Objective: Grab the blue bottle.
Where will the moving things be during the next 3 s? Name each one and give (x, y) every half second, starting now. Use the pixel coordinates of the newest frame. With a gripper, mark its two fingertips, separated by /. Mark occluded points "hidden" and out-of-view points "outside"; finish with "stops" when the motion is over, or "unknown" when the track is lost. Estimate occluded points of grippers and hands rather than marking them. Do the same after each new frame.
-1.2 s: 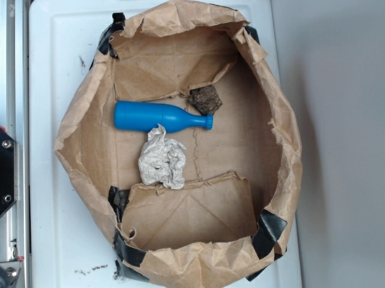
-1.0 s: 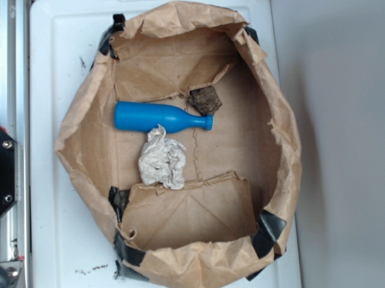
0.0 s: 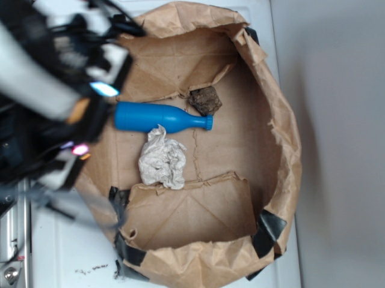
crumpled white paper: (162, 160) (162, 160) (162, 160) (163, 160) (163, 161) (180, 162) (197, 162)
black robot gripper: (112, 89)/(84, 152) (156, 81)/(127, 122) (171, 83)/(146, 116) (177, 85)/(155, 115) (172, 96)/(155, 130) (175, 99)/(161, 142) (178, 102)/(168, 154)

